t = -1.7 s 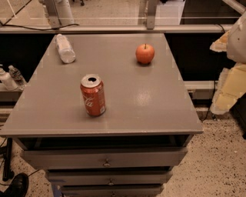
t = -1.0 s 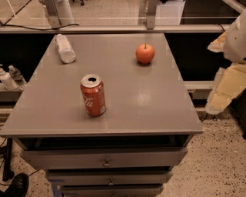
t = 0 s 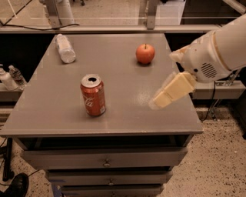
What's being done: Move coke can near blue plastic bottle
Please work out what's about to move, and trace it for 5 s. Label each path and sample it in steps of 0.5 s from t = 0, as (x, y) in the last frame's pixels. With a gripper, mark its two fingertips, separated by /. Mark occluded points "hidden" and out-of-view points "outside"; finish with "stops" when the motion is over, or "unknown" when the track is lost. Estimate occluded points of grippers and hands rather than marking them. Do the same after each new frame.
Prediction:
red coke can: (93, 95) (93, 95) (93, 95) (93, 95) (93, 95) (93, 95) (93, 95) (93, 95) (93, 95) (89, 97) (86, 97)
robot gripper: (152, 105)/(171, 55) (138, 99)/(162, 54) (132, 95)/(158, 51) (126, 95)/(152, 50) (112, 102)/(136, 56) (101, 110)/(124, 63) (91, 112)/(114, 66) (81, 112)/(105, 68) (71, 115)/(96, 70) (66, 110)/(87, 75) (66, 101)/(80, 78)

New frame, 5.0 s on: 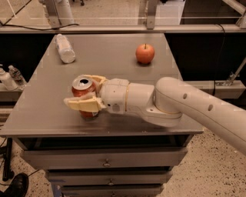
red coke can: (86, 97) (92, 87) (94, 83) (108, 72) (110, 62) (107, 54) (103, 46) (91, 43) (83, 40) (84, 42) (85, 43)
robot gripper: (66, 101)/(80, 78) (73, 90)/(88, 68) (76, 86)/(90, 65) (91, 73)/(105, 55) (95, 62)/(108, 47) (93, 53)/(105, 40) (91, 43)/(103, 33) (78, 40)/(90, 30) (71, 37)/(82, 27) (71, 39)/(83, 29) (72, 41)/(84, 31)

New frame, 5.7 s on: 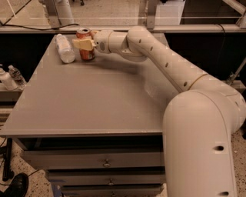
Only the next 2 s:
robot gripper: (73, 42)/(85, 32) (67, 49)/(89, 30) (76, 49)/(102, 26) (93, 46)/(119, 20) (110, 42)/(136, 14)

